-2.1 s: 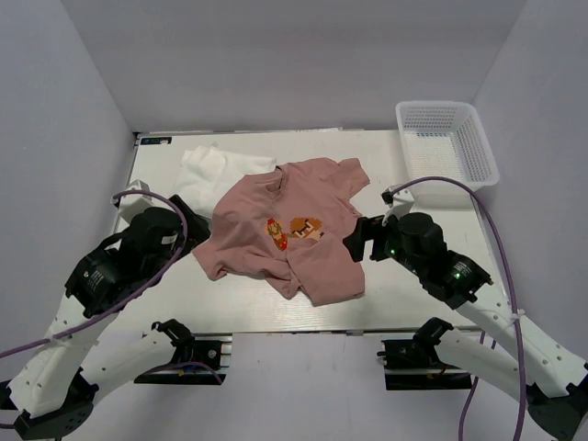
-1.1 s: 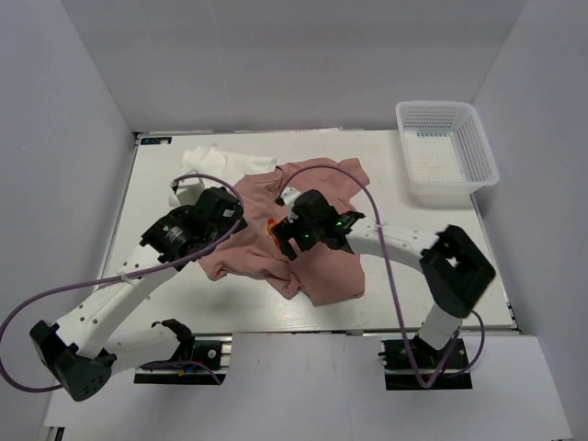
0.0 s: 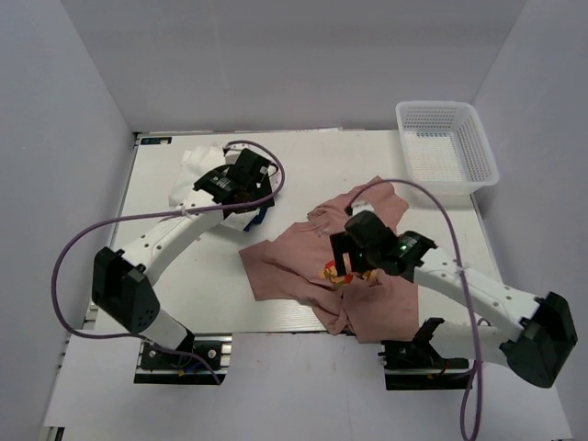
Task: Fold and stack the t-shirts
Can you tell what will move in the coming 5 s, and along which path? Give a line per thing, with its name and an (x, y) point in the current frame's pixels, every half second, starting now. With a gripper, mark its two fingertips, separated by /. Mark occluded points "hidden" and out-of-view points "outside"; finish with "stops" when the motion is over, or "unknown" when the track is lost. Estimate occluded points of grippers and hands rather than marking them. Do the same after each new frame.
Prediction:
pink printed t-shirt: (344, 264) (344, 264) (344, 264) (344, 264) (344, 264) (344, 264) (344, 264) (344, 264) (337, 255) (314, 229) (302, 218)
folded white t-shirt: (220, 186) (220, 186) (216, 181) (197, 167) (179, 154) (176, 149) stops
folded blue t-shirt: (230, 198) (230, 198) (225, 193) (205, 178) (185, 164) stops
robot's left gripper: (232, 207)/(263, 201) (250, 184)/(277, 195) (240, 188)/(264, 198) (208, 163)/(232, 170) (195, 147)/(218, 154) (191, 142)/(216, 148) (197, 147)/(224, 142) (231, 279)/(256, 270) (245, 277)/(270, 271) (231, 274)/(259, 267) (195, 261)/(222, 248)
robot's right gripper: (337, 266)/(365, 258) (335, 241)/(364, 231) (339, 239)/(369, 228) (337, 228)/(366, 217) (334, 214)/(363, 204) (332, 209)/(362, 200) (346, 232)/(377, 230) (359, 271)/(389, 275) (357, 293)/(386, 296) (314, 236)/(339, 232) (307, 215)/(334, 211)

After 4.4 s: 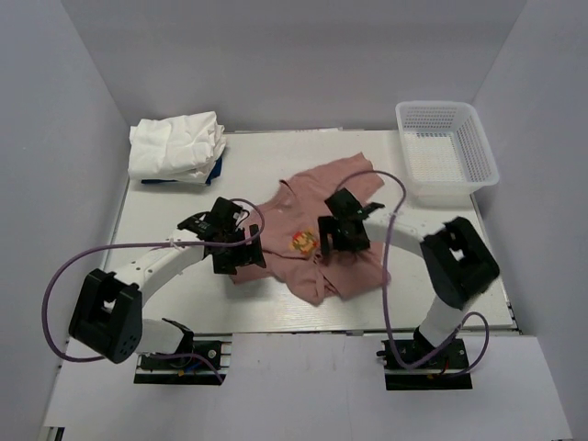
pink printed t-shirt: (317, 232) (305, 220) (293, 209) (289, 206) (289, 206) (290, 215) (291, 227) (289, 231) (298, 83) (296, 199) (298, 230)
robot's left gripper: (238, 272)/(265, 266) (201, 272)/(230, 260) (181, 256)/(204, 237) (198, 243)/(199, 242) (207, 237)/(207, 237) (186, 217)/(186, 217) (164, 211)/(164, 211) (179, 186)/(179, 186) (162, 53)/(162, 53) (190, 218)/(190, 218) (183, 277)/(205, 257)
robot's right gripper: (326, 253)/(352, 250) (317, 220)/(344, 215) (281, 228)/(306, 223) (284, 227)/(308, 225) (304, 232)/(304, 232) (374, 231)/(374, 231) (438, 233)/(438, 233) (411, 195)/(411, 195) (440, 29)/(440, 29) (416, 189)/(416, 189) (405, 218)/(435, 226)

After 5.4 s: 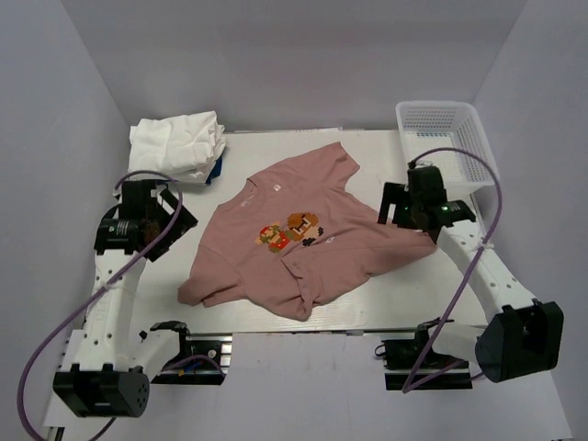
pink printed t-shirt: (299, 237) (299, 237) (281, 221) (280, 220) (280, 218) (279, 221) (294, 233) (296, 234) (296, 231) (301, 218) (303, 217)
robot's left gripper: (170, 246)/(195, 224) (213, 220)/(237, 205) (236, 205)/(260, 194) (251, 193)/(274, 184) (236, 194)/(259, 183) (231, 197)/(255, 188) (226, 202)/(250, 192) (231, 194)/(256, 186) (240, 183)/(264, 177) (237, 176)/(259, 165) (252, 167)/(276, 158)
robot's right gripper: (380, 218)/(409, 222) (362, 243)/(389, 245) (353, 203)/(378, 203) (300, 230)/(321, 213) (287, 235)/(294, 229) (339, 241)/(339, 241) (395, 294)/(406, 302) (352, 235)/(381, 240) (355, 216)/(381, 221) (358, 183)/(382, 187) (344, 169)/(370, 169)

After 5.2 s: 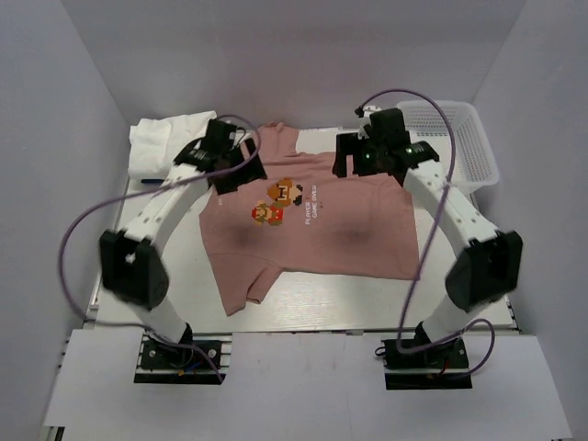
pink printed t-shirt: (303, 216) (303, 216) (303, 217) (305, 222) (306, 223) (306, 223) (306, 223) (308, 220) (310, 218) (309, 209) (308, 196)
robot's left gripper: (237, 189)/(264, 178) (198, 300)/(222, 276) (186, 306)/(209, 281) (188, 303)/(212, 280) (214, 324)/(239, 306) (225, 334)/(242, 322) (235, 331)/(235, 331) (243, 289)/(243, 289) (249, 274)/(249, 274) (254, 220)/(254, 220) (242, 179)/(242, 179)
robot's right gripper: (332, 172)/(359, 169) (256, 313)/(265, 286) (253, 289)/(253, 289) (275, 320)/(283, 300) (313, 277)/(340, 269) (370, 265)/(397, 277) (391, 272)/(414, 291) (403, 267)/(425, 287) (414, 271)/(416, 272) (416, 246)/(416, 246) (416, 215)/(416, 215)

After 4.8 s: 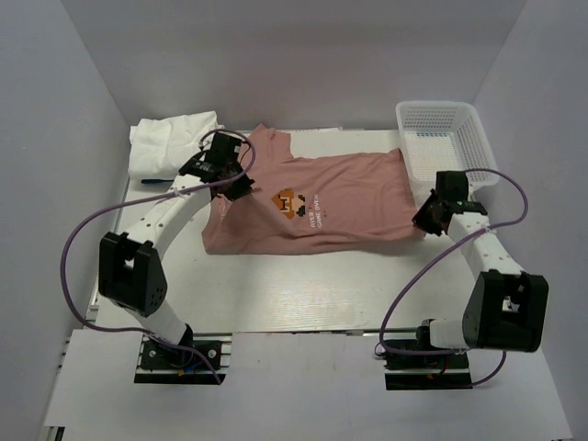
pink printed t-shirt: (308, 198) (308, 193) (308, 193) (308, 193) (308, 192) (308, 190) (306, 191) (300, 234) (301, 253) stops
robot's left gripper: (249, 191)/(249, 191) (241, 157)/(246, 154) (230, 190)/(254, 178) (230, 220)/(253, 207) (230, 226)/(253, 213) (228, 225)/(251, 213) (227, 228)/(250, 216) (218, 270)/(241, 254) (206, 273)/(230, 252) (221, 195)/(246, 187) (224, 184)/(243, 177)
robot's right gripper: (418, 225)/(418, 225) (411, 206)/(422, 213) (391, 202)/(416, 216) (365, 218)/(390, 227) (364, 203)/(388, 211) (364, 186)/(389, 193) (360, 213)/(386, 219) (365, 251)/(391, 260) (370, 263)/(396, 272) (373, 196)/(402, 203) (365, 195)/(393, 199)

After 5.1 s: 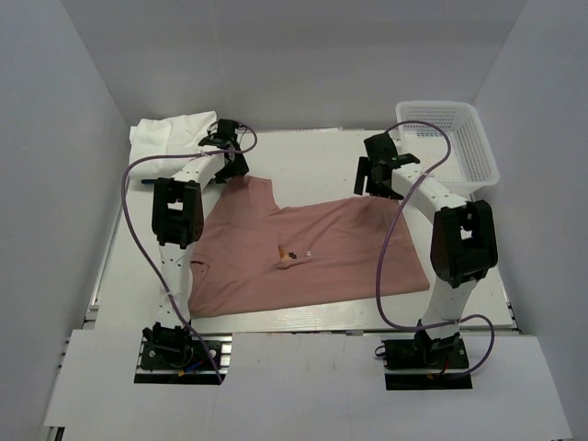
pink printed t-shirt: (301, 253) (301, 253) (301, 253) (301, 253) (301, 254) (305, 261) (305, 270) stops
robot's left gripper: (226, 181)/(242, 175) (237, 174)/(237, 174) (237, 180)/(237, 180) (238, 181)/(238, 181) (229, 187)/(229, 187) (222, 224)/(222, 224) (214, 259)/(214, 259) (197, 295)/(217, 270) (205, 278)/(228, 258) (211, 278)/(234, 259) (210, 282)/(233, 263)
robot's right gripper: (364, 193)/(391, 197) (361, 196)/(386, 202) (363, 193)/(386, 203) (366, 194)/(381, 202) (379, 211)/(380, 211) (387, 211)/(387, 211) (393, 231)/(393, 231) (394, 242)/(410, 251) (391, 249)/(411, 259) (397, 217)/(397, 217) (403, 241)/(407, 243)

